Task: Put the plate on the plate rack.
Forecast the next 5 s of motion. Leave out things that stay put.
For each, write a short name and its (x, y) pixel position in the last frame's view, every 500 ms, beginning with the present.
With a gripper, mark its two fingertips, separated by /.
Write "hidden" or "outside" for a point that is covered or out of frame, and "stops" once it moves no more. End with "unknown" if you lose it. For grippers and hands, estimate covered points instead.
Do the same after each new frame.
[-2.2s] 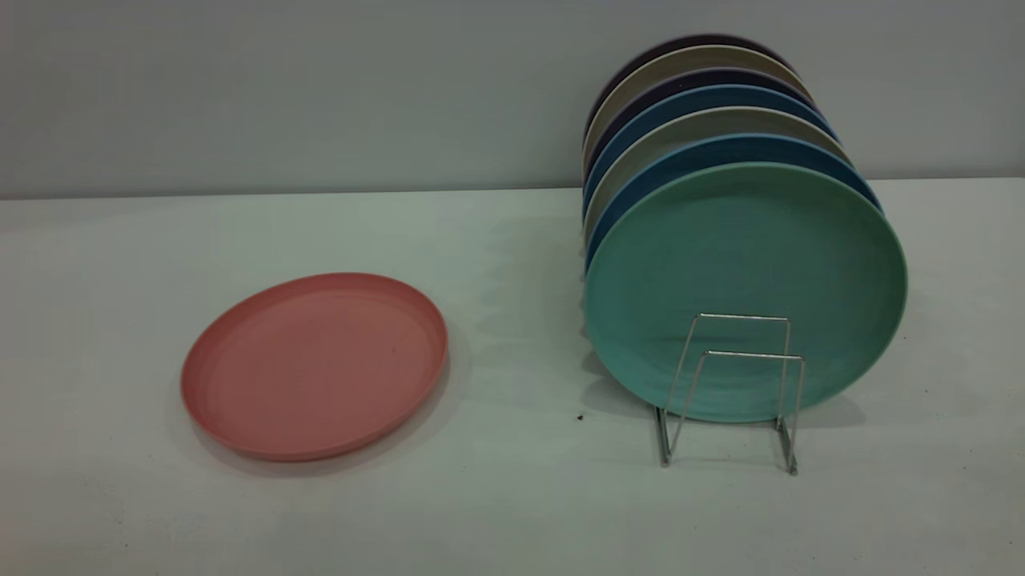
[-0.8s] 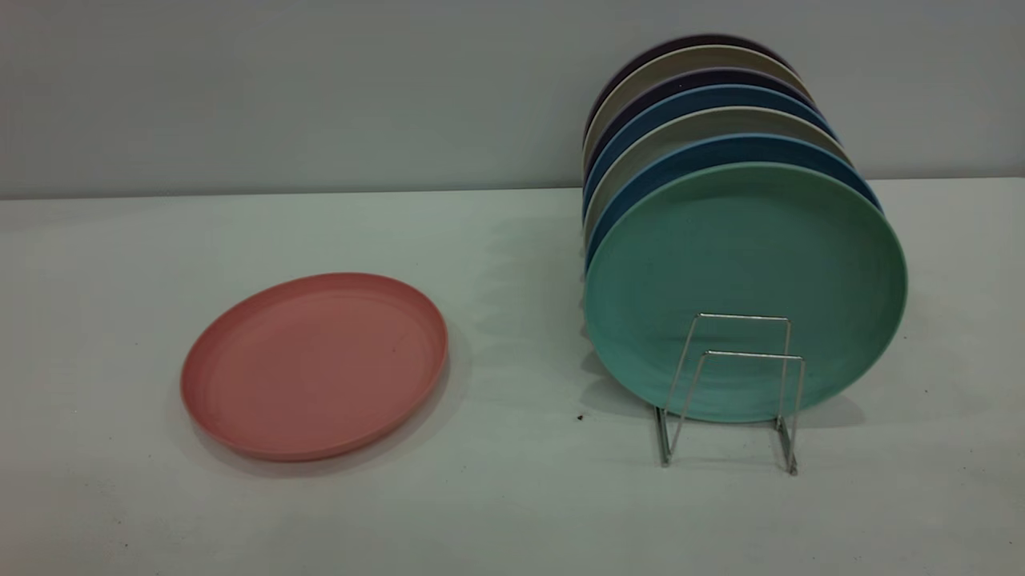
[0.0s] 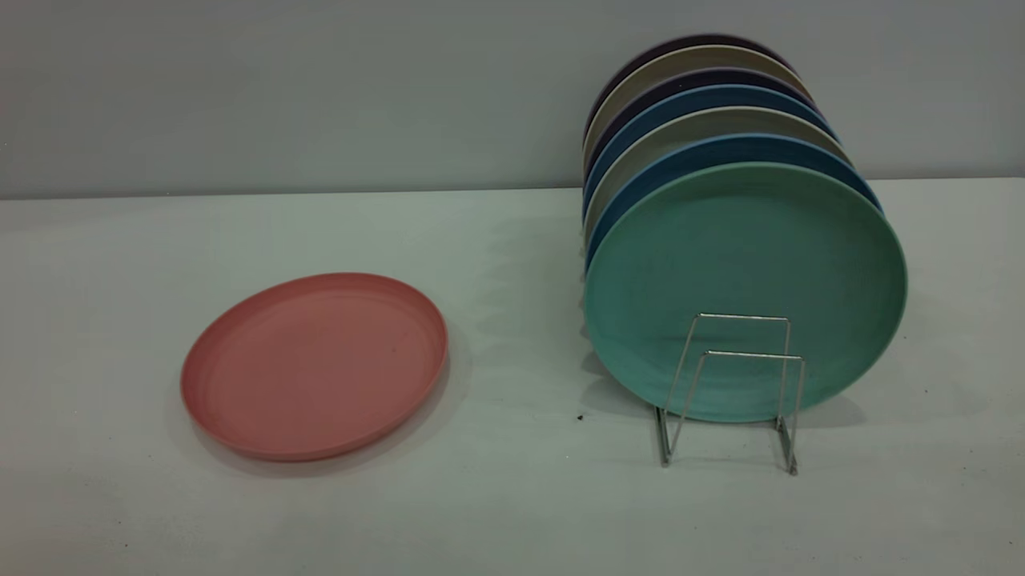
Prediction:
pink plate: (315, 366) (315, 366) (315, 366) (315, 366) (315, 366) (315, 366) (315, 366) (315, 366) (315, 366) (319, 365) (328, 314)
robot's left gripper: outside outside outside outside/(56, 336) (98, 332)/(152, 326) (166, 350)/(211, 335) (155, 360)/(200, 347) (164, 367)/(208, 353) (172, 382)/(215, 366) (201, 362)/(227, 351) (215, 358)/(217, 357)

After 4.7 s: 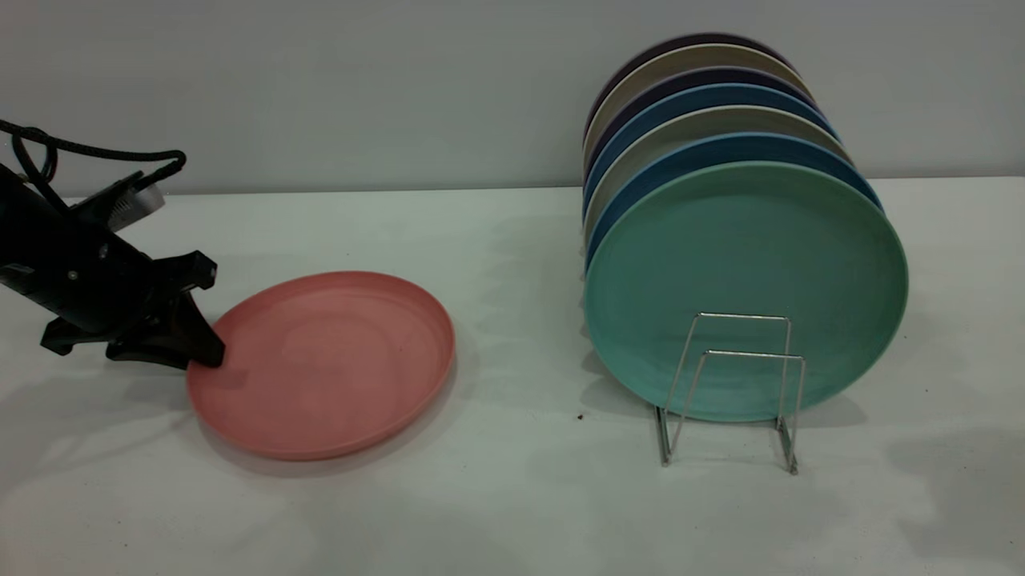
pink plate: (320, 365) (332, 285) (345, 205) (403, 184) (476, 181) (535, 182) (549, 195) (611, 211) (614, 203) (643, 217) (680, 217)
robot's left gripper: (208, 359)/(220, 354) (216, 358)/(217, 358) (233, 229)/(234, 228) (319, 117)/(321, 116) (409, 98)/(410, 98) (397, 157)/(398, 156) (398, 168)/(399, 167) (461, 177)/(462, 177) (463, 174)/(464, 174) (470, 176)/(471, 175) (520, 176)/(521, 176)
robot's right gripper: outside outside outside outside outside outside/(871, 9) (822, 42)/(851, 64) (800, 90)/(827, 111) (796, 140)/(824, 157) (799, 155)/(829, 170) (771, 199)/(798, 217)

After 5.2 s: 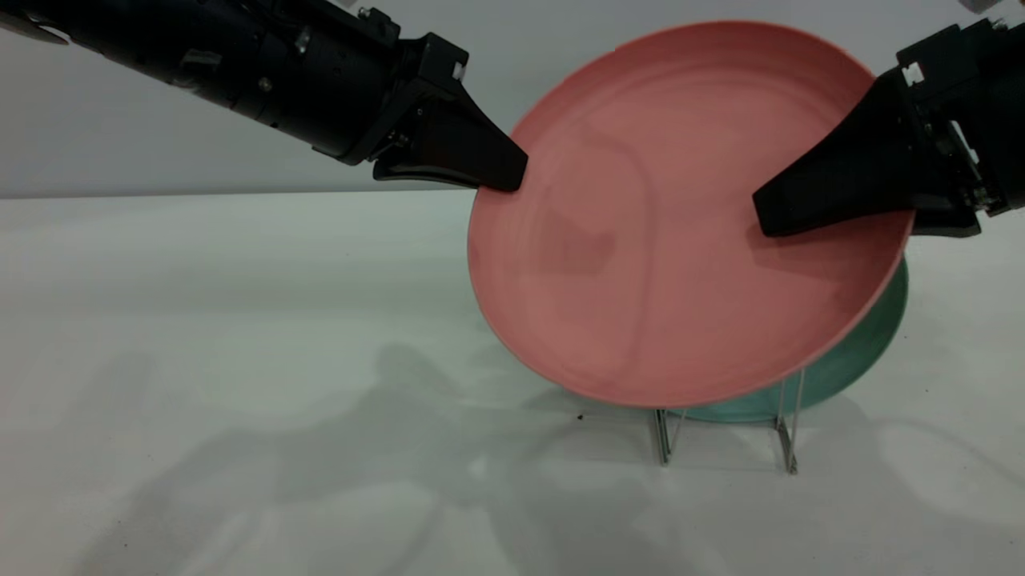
pink plate: (692, 214) (699, 212) (706, 220) (797, 188) (828, 158) (829, 157) (809, 151) (787, 166) (775, 187) (765, 226) (761, 235)
robot's left gripper: (521, 173)/(522, 173) (520, 172)/(524, 171) (516, 175)/(553, 159) (414, 54)/(445, 22) (374, 40)/(403, 7) stops
robot's right gripper: (766, 214)/(787, 229) (776, 219)/(787, 225) (790, 229)/(798, 232) (907, 181)/(916, 176) (917, 117)/(923, 106) (890, 105)/(892, 90) (879, 91)/(880, 74) (843, 107)/(844, 91) (829, 130)/(830, 115) (814, 166)/(815, 151) (809, 176)/(810, 161)

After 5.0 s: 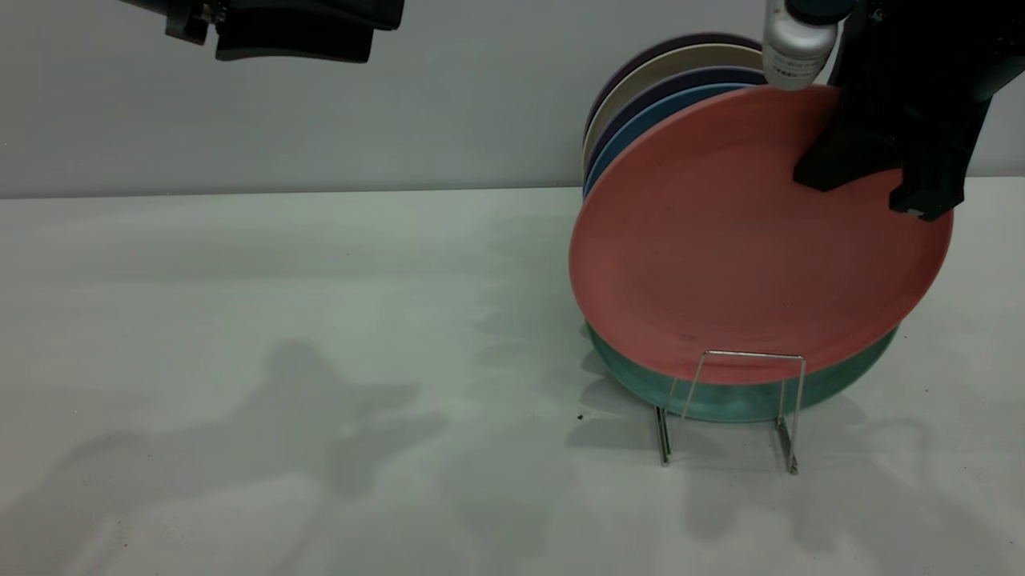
pink plate: (761, 235) (749, 319) (753, 326) stops
robot's left gripper: (374, 42)/(403, 8) (374, 42)/(403, 7) (375, 42)/(403, 8) (374, 42)/(402, 9) outside outside outside outside outside outside outside
robot's right gripper: (809, 176)/(810, 161) (809, 205)/(809, 170) (815, 224)/(814, 184) (823, 213)/(822, 151) outside outside outside outside outside outside outside

